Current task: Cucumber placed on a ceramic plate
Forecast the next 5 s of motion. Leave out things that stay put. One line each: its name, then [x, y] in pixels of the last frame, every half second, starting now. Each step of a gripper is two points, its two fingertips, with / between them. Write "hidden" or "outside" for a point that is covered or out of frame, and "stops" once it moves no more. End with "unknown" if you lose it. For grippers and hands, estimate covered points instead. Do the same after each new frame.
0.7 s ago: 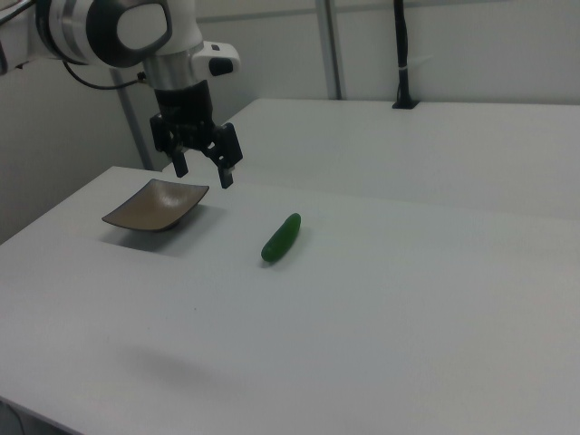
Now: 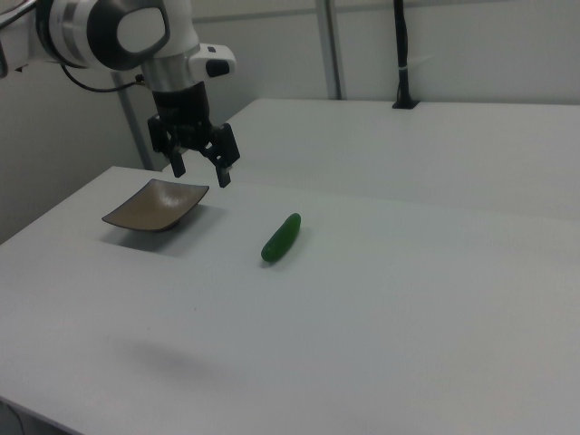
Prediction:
green cucumber: [282, 238] [282, 238] [282, 238] [282, 238] [282, 238] [282, 238] [282, 232] [283, 225] [284, 217] [251, 182] [219, 169]
gripper: [224, 185]/[183, 176] [245, 187]/[205, 179] [271, 202]/[234, 195] [285, 216]/[250, 209] [293, 230]/[259, 223] [297, 236]/[265, 229] [300, 244]/[268, 240] [295, 247]/[278, 245] [294, 237]/[279, 235] [268, 185]/[253, 183] [206, 173]/[191, 170]

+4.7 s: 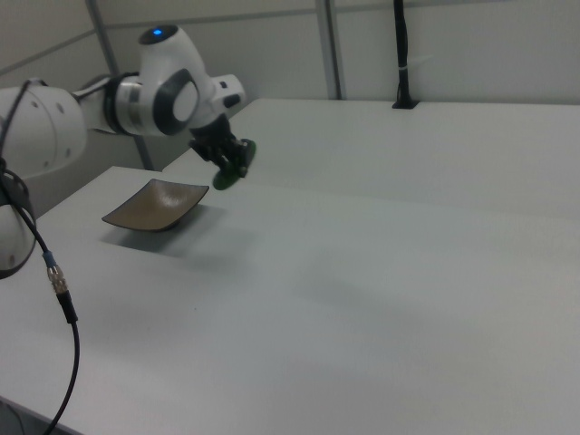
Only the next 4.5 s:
green cucumber: [235, 165] [207, 173] [179, 181] [152, 189] [154, 199] [156, 208] [158, 210] [162, 209] stops
gripper: [244, 175]/[228, 173] [181, 183]/[166, 181] [164, 192]/[150, 188] [161, 197]/[147, 193] [163, 206]/[150, 202] [170, 209]/[144, 201] [179, 173]/[150, 164] [198, 147]/[170, 136] [188, 160]/[164, 147] [197, 177]/[168, 166]

